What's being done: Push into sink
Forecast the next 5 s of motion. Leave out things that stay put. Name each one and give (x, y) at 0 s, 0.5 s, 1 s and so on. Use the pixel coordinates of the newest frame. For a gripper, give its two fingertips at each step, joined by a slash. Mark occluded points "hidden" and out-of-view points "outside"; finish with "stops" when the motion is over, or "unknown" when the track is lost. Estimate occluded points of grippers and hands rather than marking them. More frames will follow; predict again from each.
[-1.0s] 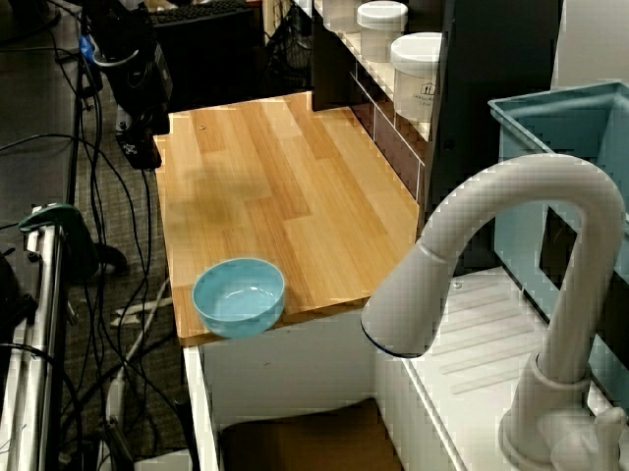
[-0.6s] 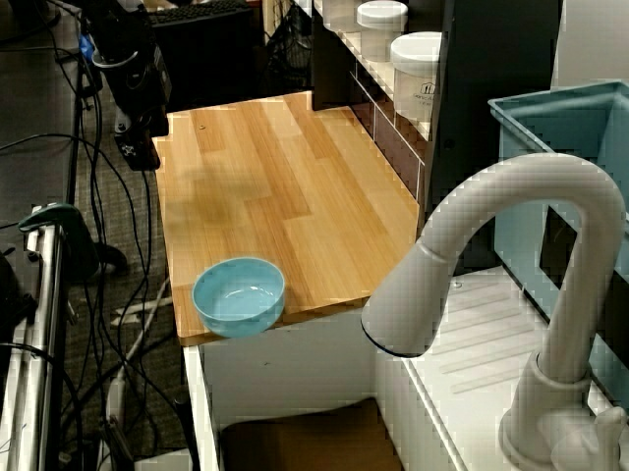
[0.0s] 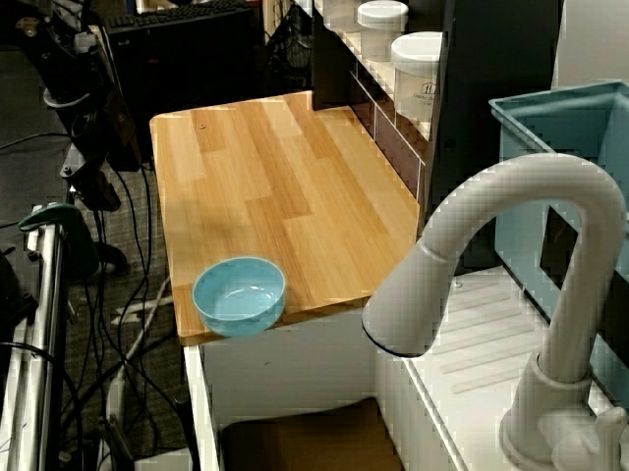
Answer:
light blue bowl: (239, 297) (239, 297) (239, 297) (239, 297) (239, 297) (240, 298) (246, 300) (251, 302) (299, 358) (385, 469) (372, 469)
black robot gripper: (113, 209)/(133, 170) (116, 231)/(140, 190) (130, 253)/(158, 210) (143, 270)/(176, 227) (156, 272)/(190, 230) (163, 272)/(201, 234) (179, 283)/(217, 245) (194, 294)/(232, 256) (213, 310)/(252, 273) (236, 329)/(276, 292) (258, 323)/(292, 278)

